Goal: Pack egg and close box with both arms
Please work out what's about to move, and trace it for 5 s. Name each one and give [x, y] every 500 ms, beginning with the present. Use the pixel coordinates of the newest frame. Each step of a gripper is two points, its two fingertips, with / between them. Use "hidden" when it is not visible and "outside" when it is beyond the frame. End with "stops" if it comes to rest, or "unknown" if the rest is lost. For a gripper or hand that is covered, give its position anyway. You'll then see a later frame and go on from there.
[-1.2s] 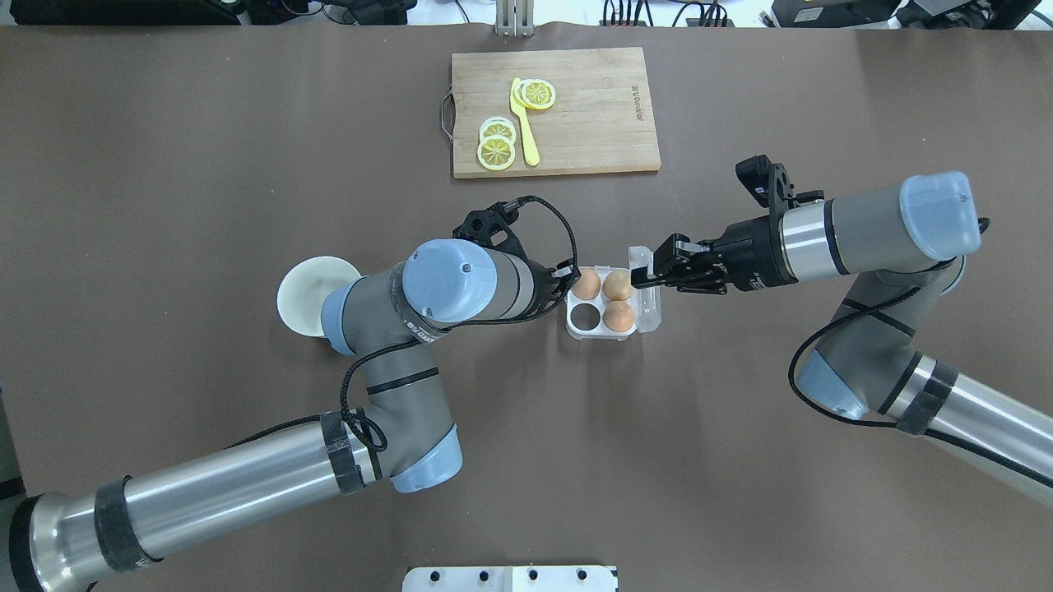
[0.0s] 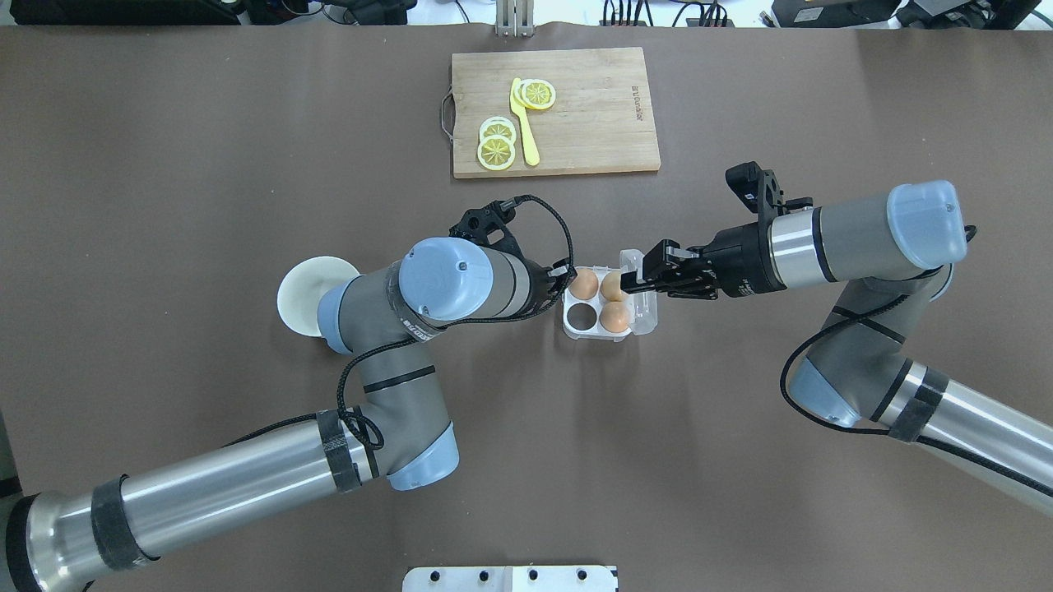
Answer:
robot's left gripper: [559, 292]/[559, 292] [559, 292]/[559, 292] [558, 292]/[558, 292] [557, 290]/[557, 290] [552, 286]/[552, 286] [544, 284]/[544, 284] [524, 276]/[524, 276] [499, 263]/[499, 263] [496, 259]/[496, 259] [466, 230]/[479, 222] [328, 153]/[373, 118]
robot's right gripper: [623, 283]/[625, 285] [616, 283]/[622, 286] [609, 284]/[614, 287] [603, 287]/[609, 290] [599, 292]/[605, 296] [595, 294]/[601, 297] [587, 296]/[593, 300] [543, 298]/[559, 307] [515, 288]/[558, 314] [512, 286]/[555, 313] [558, 279]/[604, 310]

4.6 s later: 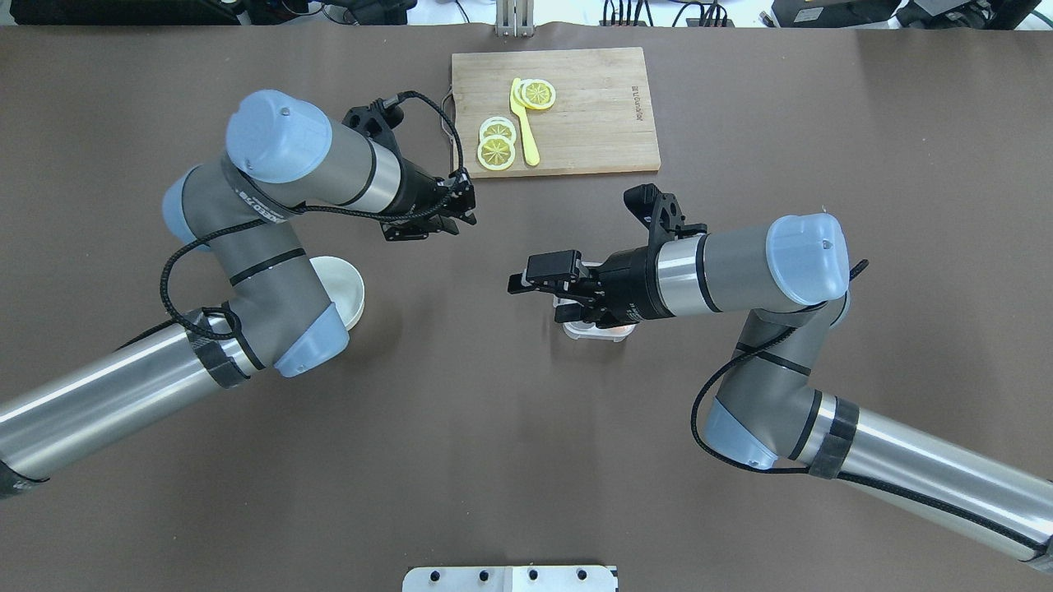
robot's left gripper: [457, 224]/[472, 214] [305, 143]/[352, 105] [79, 115]/[130, 87] outside outside outside outside outside outside stops
robot's right gripper: [513, 286]/[556, 313] [569, 273]/[616, 305] [741, 229]/[794, 245] [948, 247]/[1011, 228] outside outside outside outside stops

